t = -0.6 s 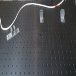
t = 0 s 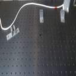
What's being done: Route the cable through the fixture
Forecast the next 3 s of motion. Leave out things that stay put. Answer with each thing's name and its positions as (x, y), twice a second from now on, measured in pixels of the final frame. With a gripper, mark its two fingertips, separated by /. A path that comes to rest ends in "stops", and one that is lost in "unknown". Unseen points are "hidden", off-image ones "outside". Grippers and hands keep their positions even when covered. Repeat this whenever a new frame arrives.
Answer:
white cable with red tape: (30, 4) (30, 2) (30, 1) stops
robot gripper: (65, 7)/(65, 5) (67, 8)/(67, 7) (63, 11)/(63, 9) (62, 12)/(62, 10) (62, 12)/(62, 10) (62, 11)/(62, 10) (61, 12)/(61, 10)

